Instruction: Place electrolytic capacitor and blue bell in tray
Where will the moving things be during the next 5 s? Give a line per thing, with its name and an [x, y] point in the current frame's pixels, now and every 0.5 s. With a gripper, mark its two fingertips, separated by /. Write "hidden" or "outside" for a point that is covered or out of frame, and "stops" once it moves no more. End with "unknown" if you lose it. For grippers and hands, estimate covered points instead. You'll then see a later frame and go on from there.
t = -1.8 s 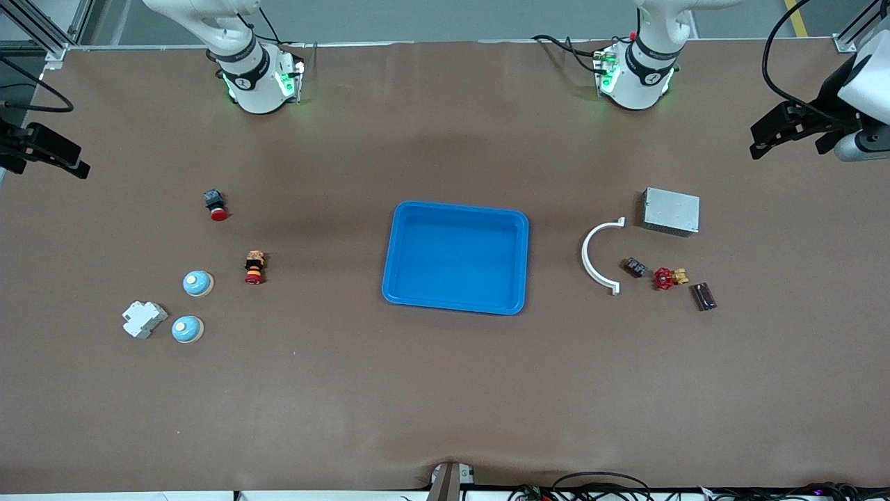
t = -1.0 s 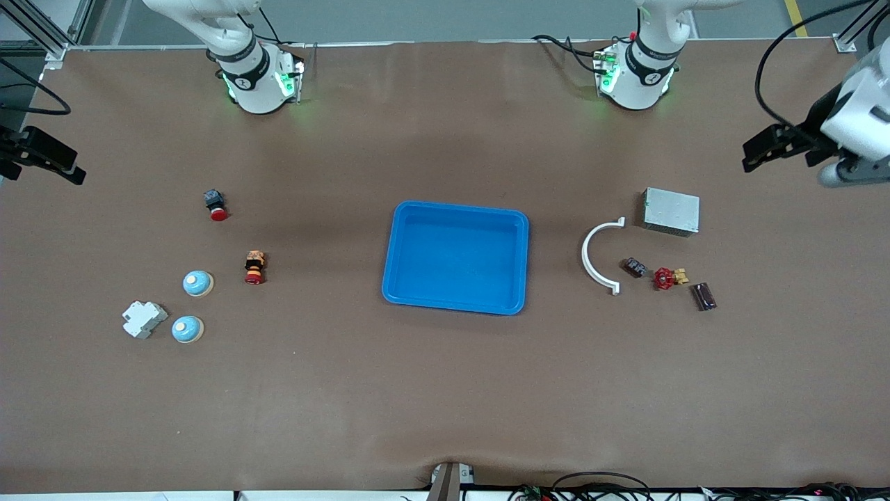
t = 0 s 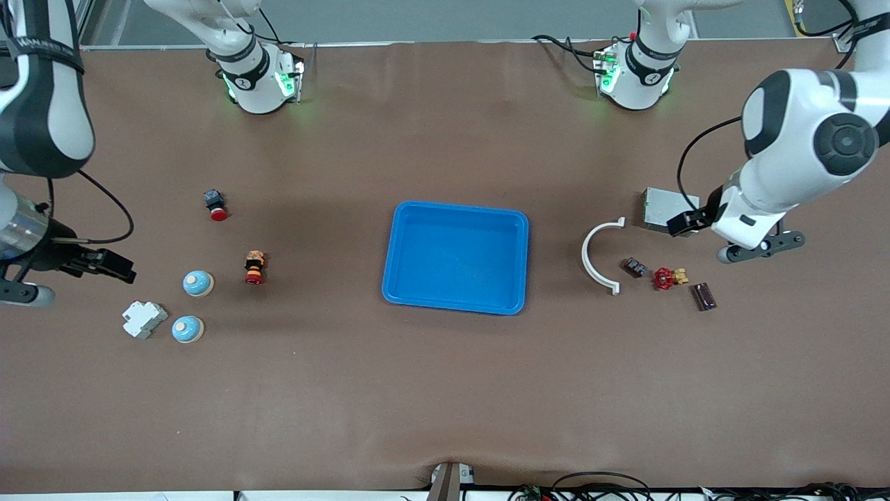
blue bell: [188, 328] [188, 328] [188, 328] [188, 328] [188, 328] [190, 329] [192, 330] [202, 327] [222, 320] [266, 283] [317, 254]
black electrolytic capacitor: [634, 267] [634, 267] [634, 267] [634, 267] [634, 267] [627, 264] [621, 261] [580, 257] [509, 254] [487, 246] [489, 244]
robot's left gripper: [675, 232]/[717, 222] [644, 244]/[678, 226] [630, 261]/[656, 239] [622, 273]/[640, 254] [624, 275]/[631, 267] [635, 278]/[643, 270] [630, 265]/[638, 255] [562, 259]/[569, 247] [505, 254]/[510, 243] [487, 246]/[492, 235] [489, 253]/[499, 228]
robot's right gripper: [82, 273]/[130, 278] [111, 300]/[154, 304] [136, 320]/[175, 324] [153, 324]/[189, 328] [162, 326]/[198, 329] [167, 327]/[202, 330] [174, 328]/[202, 330] [179, 330]/[202, 332] [206, 318]/[230, 321] [249, 278]/[273, 285] [314, 229]/[337, 240]

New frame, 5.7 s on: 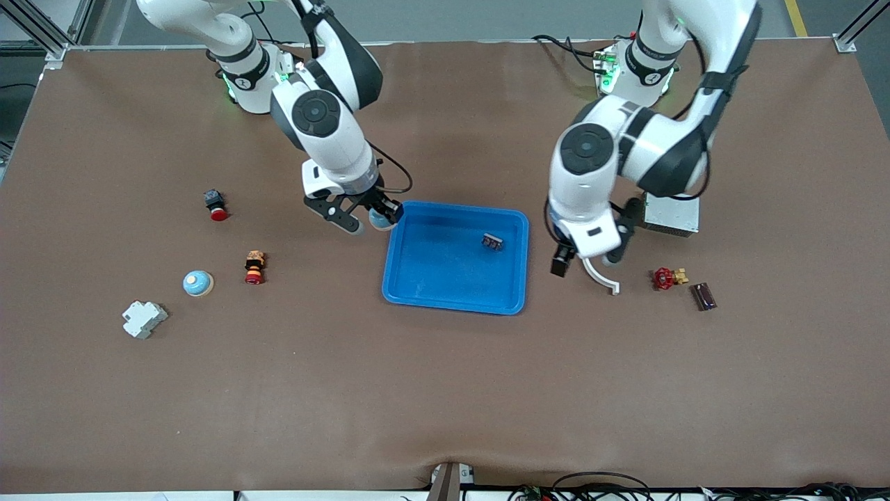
blue bell: [384, 216] [401, 223] [415, 228] [427, 231] stops
robot's left gripper: [562, 269]/[578, 232] [636, 285]/[656, 248] [674, 288]/[697, 253] [675, 292]/[698, 258] [675, 293]/[698, 261] [686, 293]/[710, 262] [685, 288]/[708, 258] [697, 297]/[718, 271] [697, 302]/[720, 280] [698, 303]/[714, 291] [703, 303]/[713, 296]
robot's right gripper: [372, 208]/[393, 220] [389, 214]/[408, 227] [407, 223]/[426, 235] [414, 223]/[432, 236] [421, 225]/[439, 237] [425, 223]/[443, 236] [425, 224]/[443, 237] [425, 222]/[451, 242] [365, 247]/[399, 264] [258, 278]/[298, 287] [179, 292]/[221, 296]

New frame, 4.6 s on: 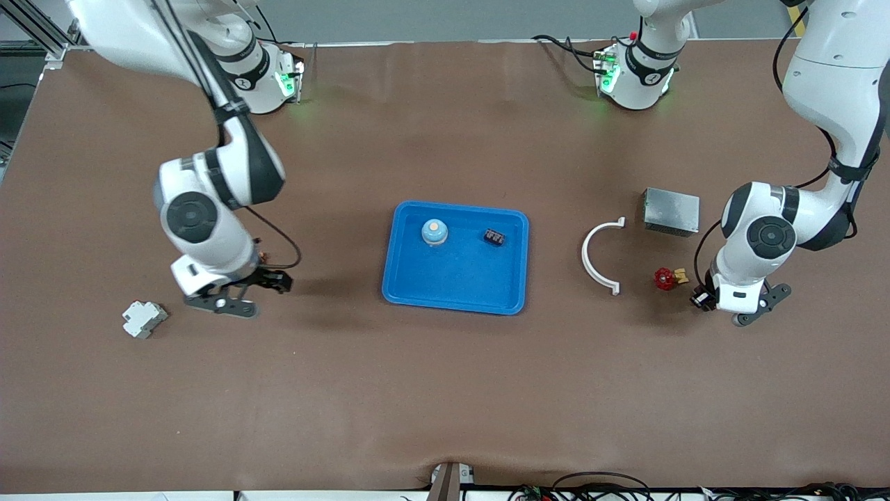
blue bell: hidden [197, 284] [197, 284] [197, 284] [197, 284] [197, 284] [197, 284] [197, 284] [196, 283] [195, 283] [232, 274]
dark brown electrolytic capacitor: [704, 296] [702, 296] [672, 285] [602, 283] [542, 286] [516, 288] [507, 288] [497, 285] stops
robot's left gripper: [700, 302]/[711, 294] [704, 301]/[714, 294] [671, 286]/[681, 276] [600, 281]/[607, 270] [540, 282]/[545, 270] [513, 282]/[518, 270] [506, 286]/[512, 275] [494, 283]/[500, 272] [491, 285]/[500, 269] [502, 312]/[523, 281] [578, 317]/[613, 290]
robot's right gripper: [241, 281]/[282, 289] [169, 294]/[210, 296] [152, 286]/[190, 287] [173, 277]/[208, 279] [181, 280]/[214, 281] [181, 280]/[215, 282] [179, 282]/[213, 283] [176, 282]/[210, 283] [173, 281]/[207, 283] [181, 282]/[204, 283] [191, 277]/[214, 279]

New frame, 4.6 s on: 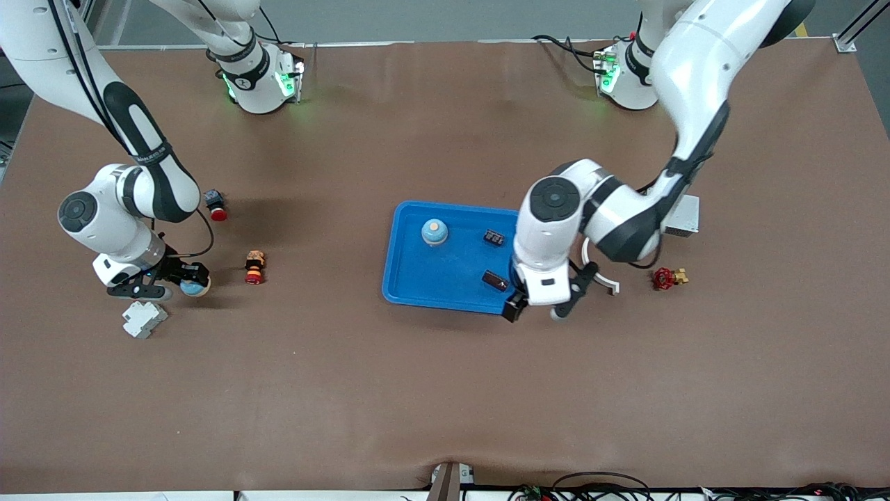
blue bell: [195, 283] [241, 272] [288, 261] [336, 260] [378, 267] [412, 271] [419, 273] [420, 277] stops
robot's left gripper: [514, 316]/[537, 285] [593, 310]/[631, 285] [676, 281]/[728, 265] [728, 241]/[783, 230] [729, 218]/[787, 211] [744, 191]/[803, 188] [741, 185]/[801, 182] stops
robot's right gripper: [181, 282]/[204, 283] [197, 273]/[220, 277] [271, 252]/[295, 261] [324, 248]/[345, 262] [378, 259]/[397, 274] [404, 260]/[422, 276] [412, 261]/[429, 276] [412, 267]/[429, 283] [415, 269]/[432, 284] stops

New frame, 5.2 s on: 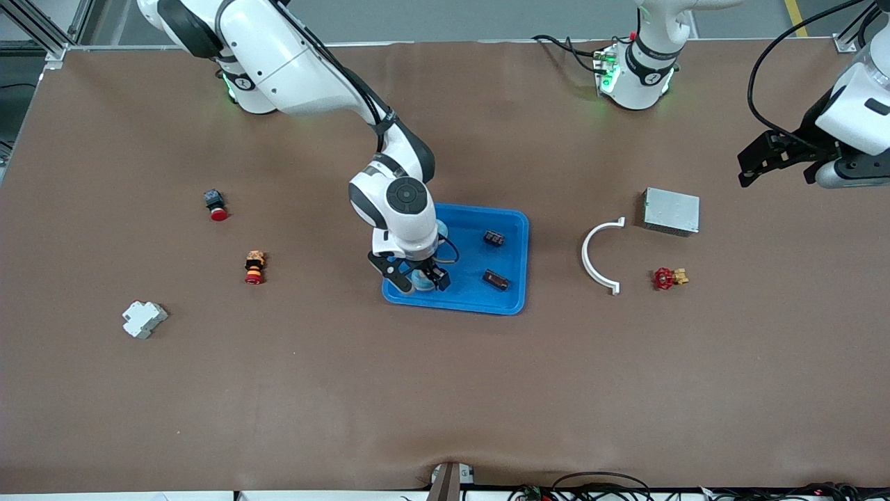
robot's left gripper: [744, 183]/[803, 179] [743, 182]/[803, 179] [745, 181]/[804, 178] [746, 181]/[806, 178] [746, 181]/[806, 178] [747, 181]/[807, 178] [747, 180]/[807, 177] [746, 179]/[806, 175] [742, 172]/[801, 169] [737, 168]/[797, 165] [736, 164]/[797, 162]
robot's right gripper: [412, 263]/[437, 286] [392, 275]/[420, 297] [305, 303]/[341, 320] [215, 321]/[256, 329] [155, 306]/[200, 309] [99, 269]/[149, 273] [68, 243]/[123, 247] [45, 224]/[103, 229] [26, 213]/[88, 216] [35, 207]/[94, 209] [41, 195]/[97, 197]

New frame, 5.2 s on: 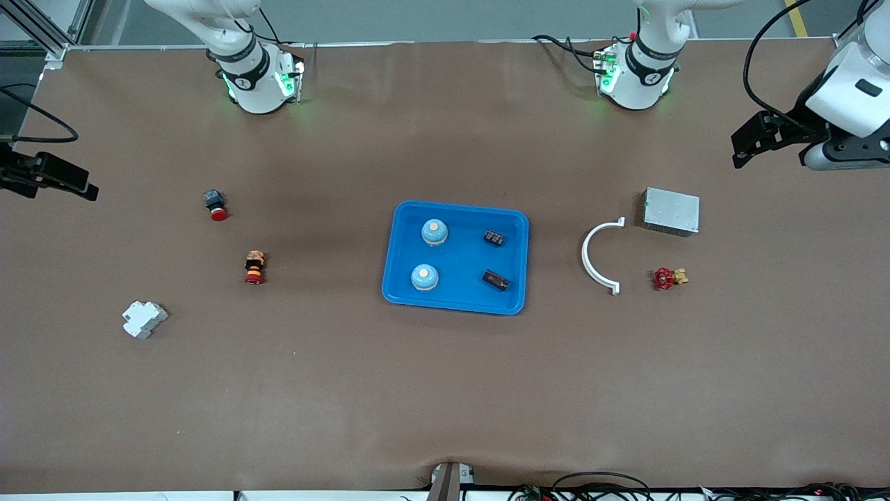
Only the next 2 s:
robot's right gripper: [39, 193]/[95, 195] [32, 189]/[89, 192] [29, 189]/[86, 192] [17, 185]/[76, 189] [16, 185]/[75, 189]

